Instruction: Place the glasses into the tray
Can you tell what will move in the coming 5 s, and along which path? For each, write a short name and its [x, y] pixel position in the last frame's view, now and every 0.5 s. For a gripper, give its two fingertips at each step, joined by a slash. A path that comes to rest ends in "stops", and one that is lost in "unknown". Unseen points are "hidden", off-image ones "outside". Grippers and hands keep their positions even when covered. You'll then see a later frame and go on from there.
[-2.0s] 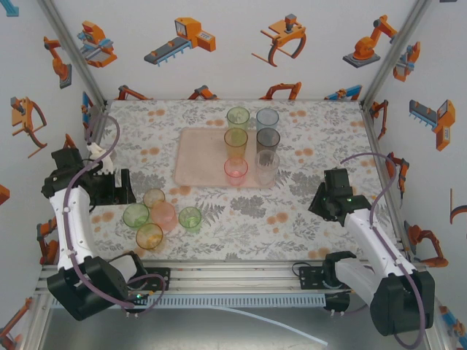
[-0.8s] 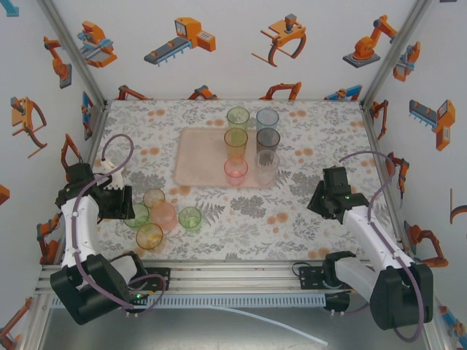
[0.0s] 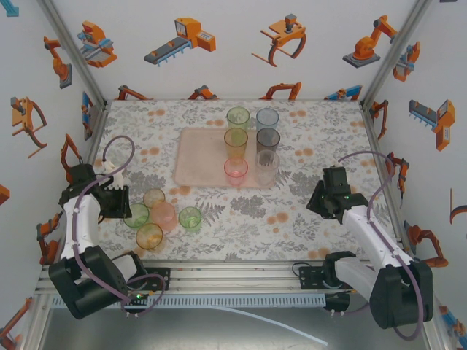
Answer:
light green glass: [136, 217] [136, 216] [135, 216] [133, 215] [128, 202] [123, 182] [139, 160] [171, 138] [193, 121] [200, 124] [207, 126]
robot's left gripper: [120, 205]/[128, 205] [121, 204]/[127, 204] [122, 204]/[123, 204] [120, 205]/[122, 206] [112, 194]/[114, 195] [98, 168]/[100, 169] [125, 145]/[127, 145] [162, 120]/[164, 120] [186, 105]/[187, 106] [196, 110]/[197, 111] [201, 111]/[202, 112]

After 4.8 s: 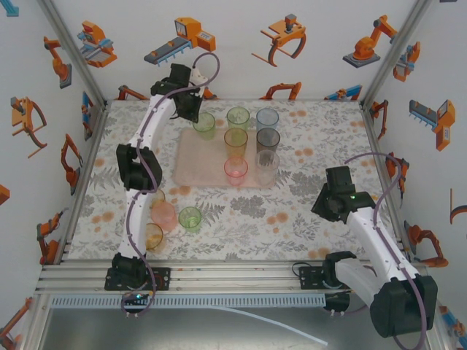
light green glass: [204, 126] [210, 127] [215, 131] stops
robot's left gripper: [199, 111]/[200, 111] [204, 112]/[206, 113] [210, 116]/[211, 117] [208, 116]/[210, 116] [206, 115]/[209, 116] [204, 114]/[210, 117] [202, 111]/[210, 115] [192, 94]/[202, 99] [170, 121]/[182, 127] [141, 162]/[159, 173] [144, 190]/[160, 200]

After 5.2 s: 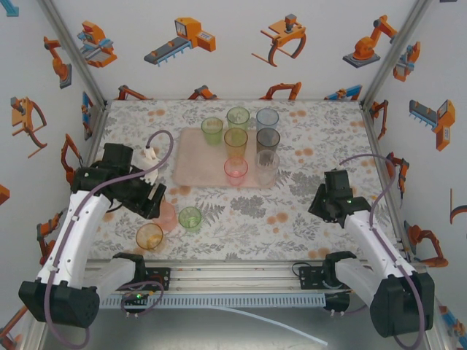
robot's left gripper: [144, 194]/[159, 203] [140, 201]/[154, 213] [140, 207]/[153, 219] [140, 211]/[152, 222] [141, 215]/[152, 225] [142, 217]/[151, 226] [141, 218]/[149, 225] [142, 219]/[148, 225] [142, 220]/[146, 224] [142, 221]/[144, 222] [137, 217]/[138, 218]

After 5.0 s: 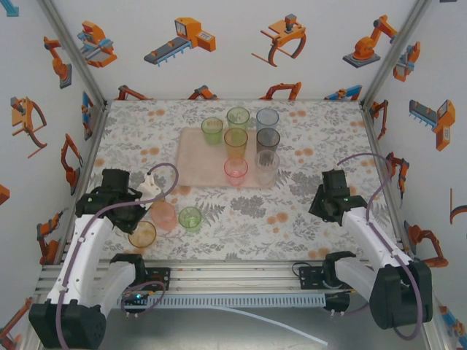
amber glass: [143, 236] [136, 232] [127, 208] [131, 176] [161, 146] [187, 136] [203, 137] [205, 142] [207, 146] stops
robot's left gripper: [137, 217]/[139, 218] [128, 212]/[130, 214] [119, 192]/[121, 194] [114, 152]/[116, 153] [156, 123]/[158, 125] [186, 116]/[188, 117] [196, 121]/[198, 122] [201, 129]/[202, 130] [202, 131]/[204, 132] stops

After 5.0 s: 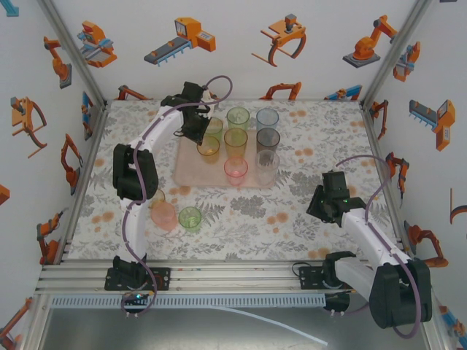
robot's left gripper: [203, 133]/[205, 134] [202, 134]/[204, 135] [201, 131]/[205, 133] [202, 130]/[207, 133] [201, 129]/[207, 132] [198, 124]/[206, 129] [190, 116]/[202, 123] [178, 135]/[191, 147] [169, 159]/[181, 176] [167, 168]/[178, 185] [168, 173]/[176, 187]

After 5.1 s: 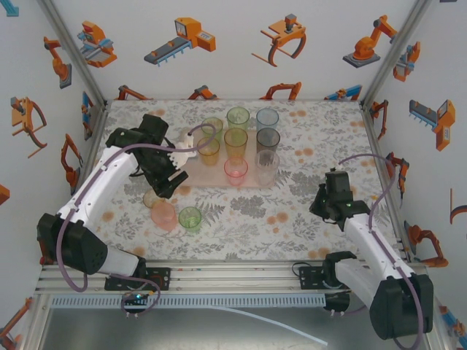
robot's left gripper: [168, 173]/[176, 188] [171, 178]/[177, 192] [173, 183]/[177, 198] [175, 190]/[177, 203] [178, 194]/[179, 205] [178, 197]/[179, 206] [178, 197]/[179, 204] [178, 198]/[179, 204] [177, 199]/[178, 203] stops

